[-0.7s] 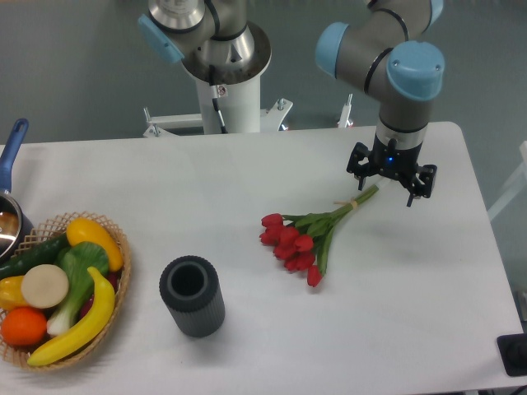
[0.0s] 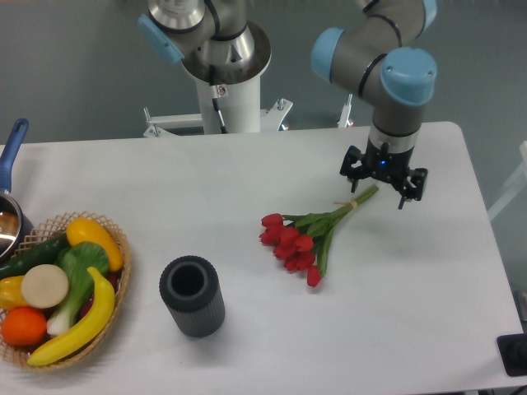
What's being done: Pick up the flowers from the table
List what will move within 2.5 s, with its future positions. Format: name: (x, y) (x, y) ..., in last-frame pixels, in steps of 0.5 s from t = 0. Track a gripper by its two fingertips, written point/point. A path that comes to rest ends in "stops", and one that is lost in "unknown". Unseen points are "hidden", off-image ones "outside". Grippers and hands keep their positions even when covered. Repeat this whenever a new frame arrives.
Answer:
bouquet of red tulips: (313, 230) (313, 230) (313, 230) (313, 229) (321, 235) (357, 237)
gripper: (400, 203)/(357, 188) (381, 211)/(341, 195) (346, 226)/(312, 204) (329, 227)/(317, 218) (333, 223)/(333, 223) (374, 221)/(374, 221)

